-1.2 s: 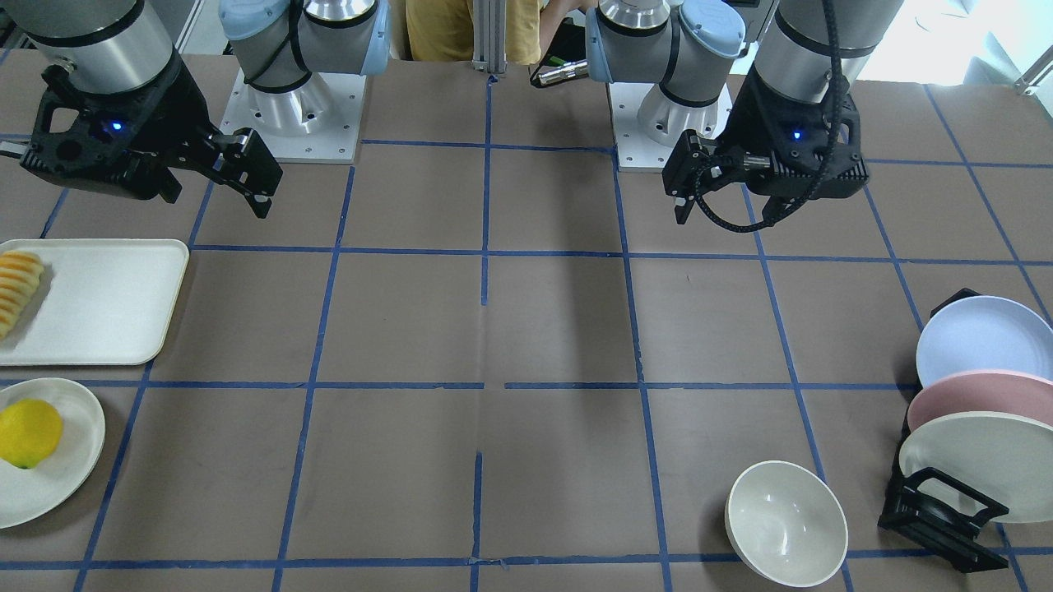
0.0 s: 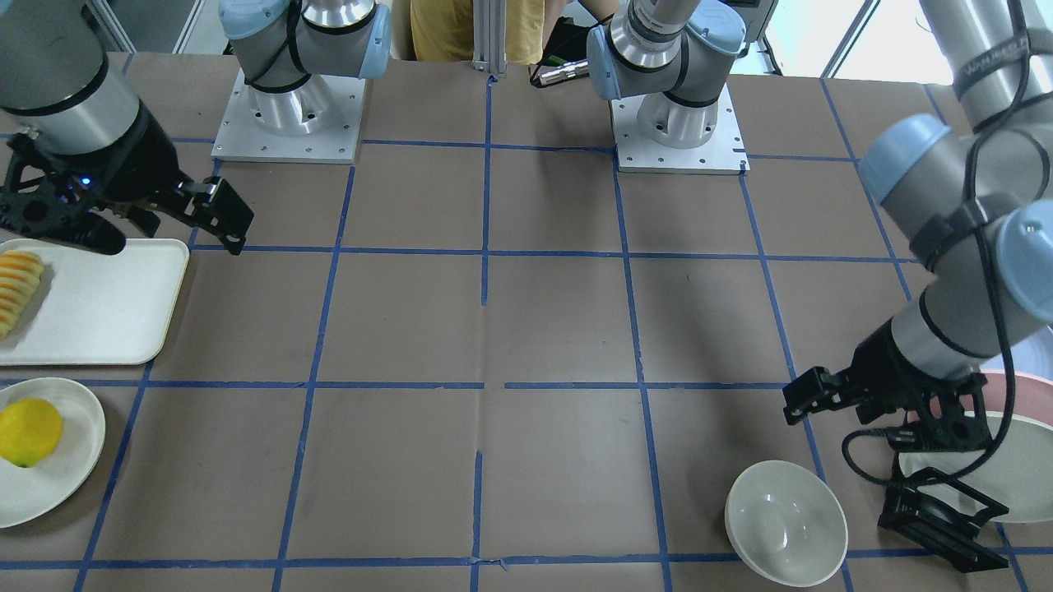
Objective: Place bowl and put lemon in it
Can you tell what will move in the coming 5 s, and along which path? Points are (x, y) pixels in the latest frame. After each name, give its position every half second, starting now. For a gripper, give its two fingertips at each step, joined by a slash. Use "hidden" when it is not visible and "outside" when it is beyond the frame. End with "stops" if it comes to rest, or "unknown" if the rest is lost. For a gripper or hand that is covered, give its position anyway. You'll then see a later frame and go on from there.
white bowl: (786, 523) (786, 523) (786, 523) (781, 517) (774, 509) (716, 488) (650, 466) (570, 434) (472, 388) (476, 383) (479, 378)
yellow lemon: (28, 433) (28, 433) (28, 433) (28, 433) (28, 433) (27, 424) (25, 415) (40, 403) (78, 386) (156, 379) (237, 372)
robot's left gripper: (854, 416)/(788, 417) (840, 486)/(780, 486) (831, 511)/(786, 510) (810, 511)/(806, 511) (811, 505)/(810, 505) (811, 502)/(811, 502) (773, 485)/(773, 485) (594, 422)/(594, 422) (523, 388)/(523, 388) (522, 380)/(522, 380) (538, 379)/(512, 380)
robot's right gripper: (234, 249)/(155, 232) (110, 342)/(32, 334) (52, 397)/outside (51, 411)/outside (53, 424)/outside (53, 424)/(6, 433) (47, 408)/(2, 416) (51, 394)/(4, 400) (105, 378)/(55, 380) (170, 368)/(120, 367) (271, 363)/(221, 359)

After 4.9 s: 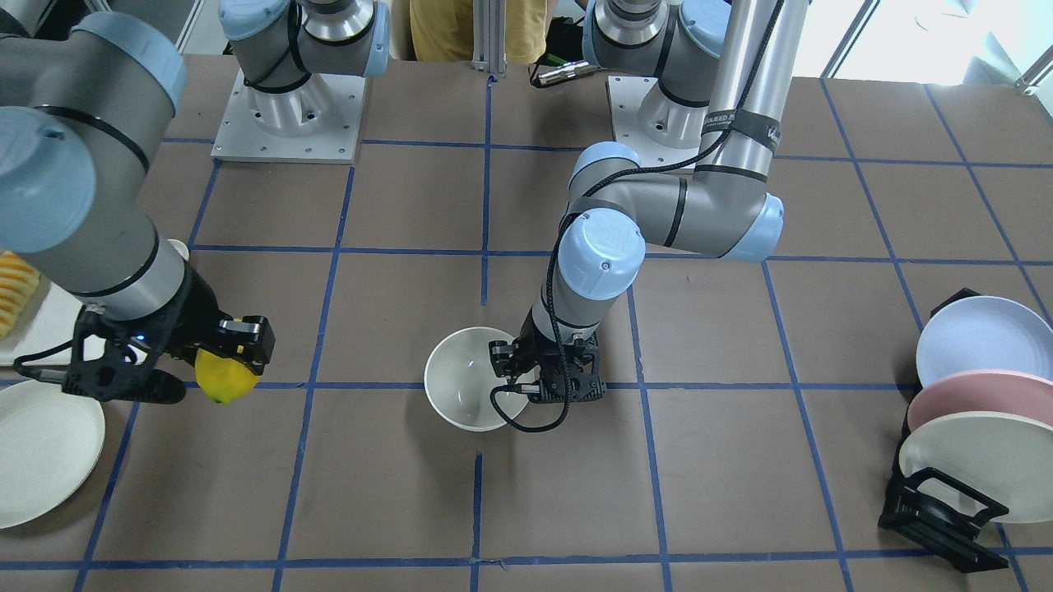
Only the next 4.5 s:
yellow lemon: (227, 372) (330, 375) (405, 382) (457, 383) (478, 380) stops
robot's left gripper: (535, 380)/(515, 380) (588, 341)/(522, 341) (693, 269)/(618, 264) (729, 239)/(651, 234) (734, 235)/(656, 231) stops
robot's right gripper: (261, 364)/(210, 359) (356, 365)/(307, 361) (434, 378)/(388, 374) (484, 382)/(442, 378) (490, 377)/(450, 374) (498, 385)/(460, 382) (502, 381)/(448, 377) (467, 358)/(401, 350) (353, 296)/(278, 280) (303, 236)/(223, 224)

